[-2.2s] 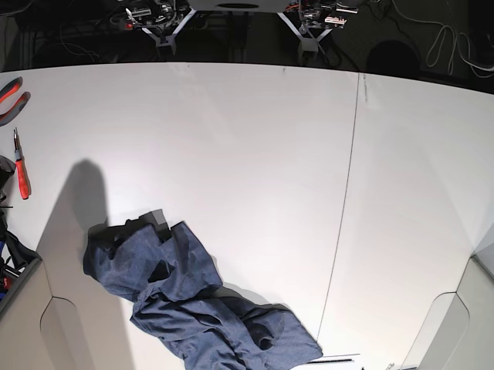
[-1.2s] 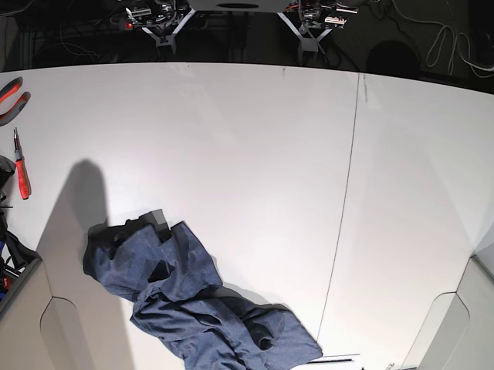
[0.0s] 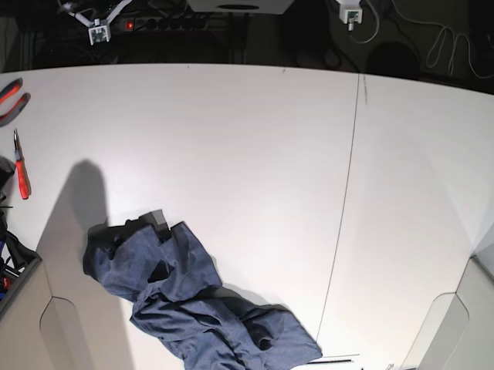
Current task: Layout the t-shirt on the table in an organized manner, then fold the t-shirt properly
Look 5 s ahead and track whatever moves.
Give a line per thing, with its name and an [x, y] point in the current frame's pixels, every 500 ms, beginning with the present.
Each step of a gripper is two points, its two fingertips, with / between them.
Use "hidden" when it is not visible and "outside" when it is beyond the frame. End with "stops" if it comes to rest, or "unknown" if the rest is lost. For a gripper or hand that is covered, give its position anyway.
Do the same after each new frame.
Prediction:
blue t-shirt: [196, 302] [196, 302] [196, 302] [196, 302] [196, 302] [196, 302] [196, 302] [196, 302] [196, 302] [203, 299] [230, 274]
robot's left gripper: outside [365, 3]/[364, 3] [364, 42]/[363, 42] [374, 146]/[373, 146] [381, 220]/[381, 219] [375, 202]/[375, 202] [374, 202]/[374, 202] [373, 203]/[364, 200] [373, 203]/[363, 200] [375, 211]/[366, 208] [385, 213]/[376, 209]
robot's right gripper: [105, 18]/[105, 18] [99, 17]/[99, 18] [102, 61]/[101, 61] [83, 178]/[83, 178] [94, 266]/[94, 266] [165, 331]/[140, 330] [146, 307]/[122, 302] [154, 293]/[131, 288] [144, 289]/[143, 289] [185, 319]/[184, 319] [249, 199]/[248, 200]

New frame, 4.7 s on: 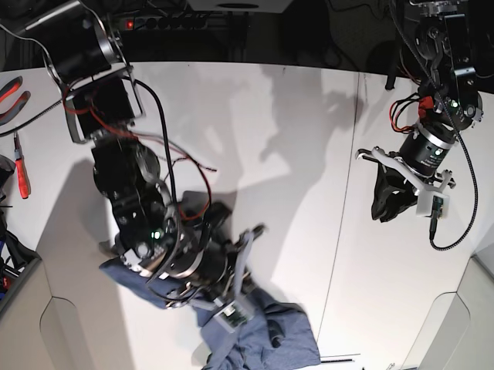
blue t-shirt: [221, 291] [238, 259] [229, 250] [221, 251] [216, 243] [207, 229] [199, 216] [196, 211] stops
robot's left gripper: [377, 214]/[367, 211] [389, 214]/[379, 211] [388, 212]/[379, 209] [388, 213]/[378, 210] [389, 223]/[379, 220] [388, 218]/[379, 215] [386, 238]/[377, 236] [302, 301]/[283, 292] [253, 286]/[235, 278] [237, 276]/[222, 269] [253, 271]/[239, 264]
robot's right gripper: [244, 287]/[243, 288] [262, 175]/[261, 176] [125, 323]/[123, 323] [85, 324]/[69, 323] [204, 246]/[204, 246] [215, 184]/[201, 191] [162, 137]/[161, 137] [149, 103]/[148, 104] stops

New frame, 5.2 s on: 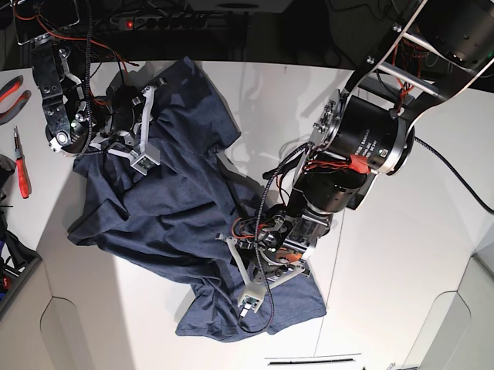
blue t-shirt: [196, 210] [196, 210] [196, 210] [208, 208] [218, 206] [222, 203] [224, 204] [235, 214] [243, 221] stops
robot's left gripper: [253, 269]/[238, 263] [249, 271]/[234, 265] [242, 264]/[241, 263] [309, 261]/[308, 261] [360, 204]/[359, 204] [380, 213]/[360, 209] [365, 243]/[364, 243] [340, 233]/[340, 233] [390, 202]/[390, 202] [347, 185]/[346, 185] [350, 186]/[349, 186]
robot's right gripper: [149, 101]/[148, 102] [149, 101]/[148, 102] [149, 101]/[148, 102] [150, 102]/[149, 103] [151, 101]/[150, 102] [168, 102]/[155, 113] [101, 219]/[101, 219] [130, 169]/[130, 169] [119, 267]/[119, 267] [153, 307]/[152, 307] [122, 196]/[122, 196]

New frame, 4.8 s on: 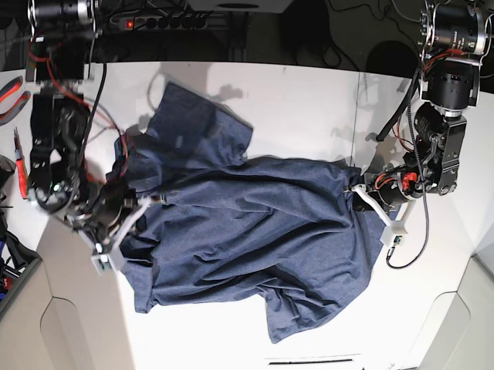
blue t-shirt: [244, 220] [244, 220] [237, 227] [235, 230] [235, 230] [234, 220] [237, 201] [244, 192] [248, 190] stops
robot's left gripper: [350, 186]/[349, 186] [350, 186]/[349, 186] [349, 186]/[348, 186] [359, 195]/[358, 195] [361, 195]/[360, 195] [362, 194]/[361, 194] [386, 185]/[385, 184] [391, 155]/[390, 156] [373, 253]/[370, 252] [330, 244]/[327, 244] [348, 237]/[347, 237]
robot's right gripper: [138, 229]/[138, 229] [121, 213]/[121, 213] [93, 318]/[92, 318] [139, 304]/[138, 304] [146, 164]/[146, 164] [148, 99]/[148, 100] [165, 52]/[165, 52] [157, 91]/[157, 91] [138, 234]/[138, 234] [145, 280]/[145, 280] [131, 249]/[130, 249]

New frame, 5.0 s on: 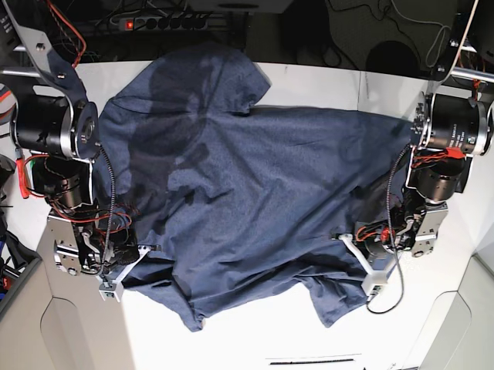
blue t-shirt: [250, 192] [262, 195] [264, 196] [251, 189] [235, 181] [230, 178] [225, 175] [223, 175] [224, 176] [224, 177] [241, 197]
robot's left gripper: [348, 237]/[347, 237] [383, 238]/[383, 238] [378, 293]/[377, 293] [366, 272]/[365, 272] [323, 263]/[323, 263] [380, 250]/[379, 250] [377, 268]/[376, 267] [352, 280]/[352, 280] [338, 195]/[337, 195] [344, 190]/[343, 190] [358, 224]/[358, 224]
robot's right gripper: [131, 249]/[130, 249] [127, 249]/[127, 249] [176, 223]/[176, 223] [166, 152]/[166, 152] [127, 131]/[127, 131] [105, 129]/[105, 129] [107, 133]/[107, 133] [102, 187]/[102, 187] [59, 187]/[59, 187] [75, 159]/[75, 159] [129, 200]/[129, 200]

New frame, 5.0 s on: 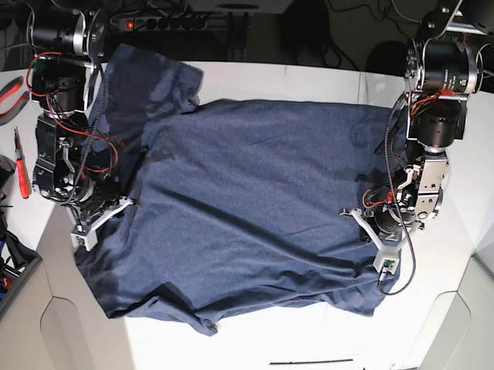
blue t-shirt: [241, 197] [250, 203] [251, 203] [252, 203] [253, 203] [260, 203] stops
robot's left gripper: [358, 224]/[358, 224] [399, 251]/[398, 250] [397, 254]/[397, 254] [371, 193]/[370, 193] [388, 194]/[388, 194] [404, 202]/[404, 202] [403, 231]/[393, 230] [415, 228]/[405, 227] [390, 225]/[379, 223] [390, 225]/[379, 224] [478, 205]/[469, 210]
robot's right gripper: [129, 200]/[129, 200] [157, 218]/[157, 218] [119, 265]/[119, 265] [99, 207]/[99, 207] [96, 217]/[96, 217] [70, 219]/[70, 219] [62, 242]/[62, 242] [56, 122]/[39, 119] [106, 109]/[94, 104] [166, 105]/[154, 101] [164, 96]/[164, 96]

